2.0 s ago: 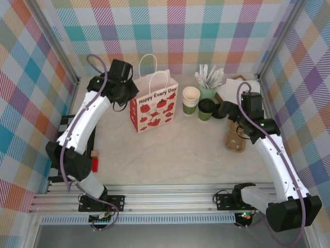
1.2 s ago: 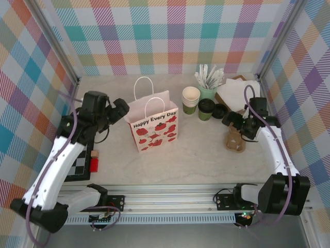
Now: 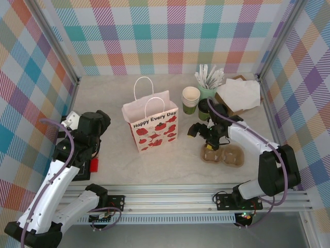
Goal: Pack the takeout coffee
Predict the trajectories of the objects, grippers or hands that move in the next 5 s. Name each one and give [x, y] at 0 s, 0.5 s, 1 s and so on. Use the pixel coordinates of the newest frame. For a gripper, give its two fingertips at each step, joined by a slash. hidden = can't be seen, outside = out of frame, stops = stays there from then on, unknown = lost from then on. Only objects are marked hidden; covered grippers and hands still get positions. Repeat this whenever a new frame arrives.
paper bag with red print: [152, 119] [152, 119] [152, 119] [152, 119] [152, 119] [152, 119] [152, 119] [152, 119] [154, 118] [156, 119] [158, 121]
brown pulp cup carrier: [222, 154] [222, 154] [210, 152] [206, 150] [206, 150] [207, 141] [208, 125] [203, 100] [181, 82] [162, 86] [162, 103]
robot's left gripper: [86, 133]/[100, 116] [84, 132]/[99, 116] [85, 133]/[100, 117] [85, 133]/[100, 117] [85, 134]/[100, 117] [93, 128]/[110, 115] [109, 102]/[127, 96] [137, 86]/[143, 87] [147, 82]/[147, 82] stops
robot's right gripper: [190, 136]/[205, 145] [213, 151]/[228, 154] [200, 154]/[211, 154] [200, 151]/[212, 153] [201, 152]/[206, 152] [205, 147]/[207, 147] [205, 123]/[207, 122] [204, 100]/[206, 100] [176, 79]/[177, 80] [156, 89]/[157, 90] [162, 113]/[164, 114]

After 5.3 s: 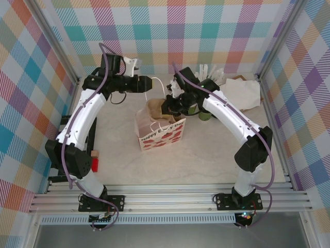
paper bag with red print: [160, 122] [161, 122] [162, 121] [163, 122] [164, 125] [164, 127] [163, 127] [164, 127] [165, 127] [166, 127] [168, 127]
robot's left gripper: [146, 85]/[153, 84] [135, 110]/[146, 124] [166, 120]/[167, 133] [165, 118]/[165, 129] [165, 122]/[165, 122] [168, 120]/[169, 131] [121, 69]/[138, 76] [146, 83]/[156, 86] [149, 85]/[149, 85] [151, 87]/[151, 87] [153, 88]/[153, 88]

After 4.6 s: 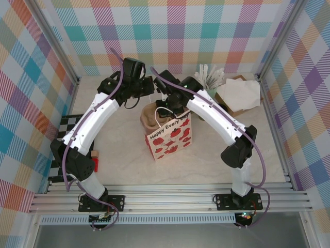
brown pulp cup carrier: [161, 117] [164, 119] [166, 121] [167, 123] [166, 124] stops
robot's left gripper: [151, 87]/[151, 87] [152, 88]/[152, 88] [146, 87]/[146, 87] [146, 87]/[146, 87] [146, 84]/[151, 83] [144, 109]/[152, 123] [160, 113]/[163, 125] [162, 106]/[165, 117] [162, 118]/[162, 118] [169, 135]/[169, 135] [167, 146]/[167, 146]
robot's right gripper: [162, 115]/[164, 114] [163, 119]/[165, 118] [166, 122]/[168, 121] [168, 125]/[169, 124] [169, 133]/[170, 132] [166, 132]/[167, 131] [165, 130]/[167, 130] stops

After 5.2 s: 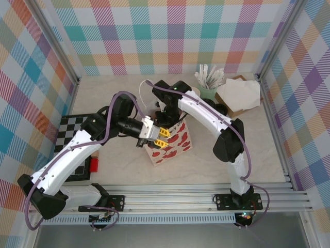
robot's left gripper: [171, 139]/[169, 144] [121, 85]/[140, 96] [133, 89]/[145, 89] [137, 85]/[149, 85] [138, 78]/[149, 80] [150, 82]/[151, 82] [151, 81]/[151, 81] [148, 81]/[148, 81] [147, 82]/[147, 82] [147, 83]/[147, 83] [150, 86]/[150, 86]
robot's right gripper: [163, 129]/[165, 129] [167, 134]/[168, 134] [166, 132]/[167, 132] [165, 132]/[167, 131] [165, 131]/[166, 131] [165, 131]/[167, 131] [167, 132]/[169, 132] [169, 140]/[170, 139] [170, 142]/[171, 142] [170, 143]/[172, 142] [162, 138]/[174, 134]

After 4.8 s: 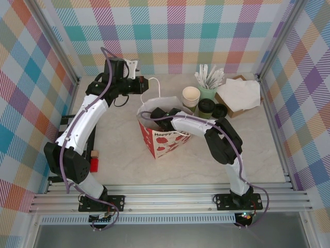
paper bag with red print: [164, 125] [167, 126] [169, 126] [168, 126] [168, 126] [168, 126] [169, 127] stops
robot's right gripper: [167, 143]/[174, 140] [160, 132]/[171, 129] [168, 139]/[169, 139] [169, 142]/[170, 141] [171, 142]/[172, 142] [172, 141]/[172, 141] [172, 142]/[173, 142] [166, 136]/[174, 132] [162, 129]/[175, 123] [161, 123]/[179, 115] [169, 108]/[189, 105]

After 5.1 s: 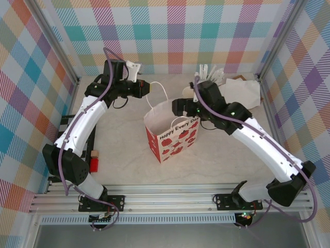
paper bag with red print: [171, 128] [171, 128] [171, 128] [170, 127] [167, 124] [166, 125] stops
robot's left gripper: [151, 88]/[151, 88] [152, 88]/[153, 89] [152, 90]/[152, 90] [154, 89]/[154, 89] [149, 85]/[156, 87] [116, 92]/[135, 92] [98, 101]/[119, 97] [111, 110]/[129, 117] [118, 126]/[133, 138] [121, 120]/[137, 125] [118, 117]/[134, 118]
robot's right gripper: [176, 104]/[196, 102] [191, 112]/[210, 114] [180, 111]/[196, 110] [181, 109]/[191, 107] [186, 108]/[187, 107] [188, 113]/[190, 113] [179, 113]/[194, 115] [180, 111]/[192, 97] [171, 104]/[176, 92] [172, 106]/[175, 98] [172, 105]/[173, 102]

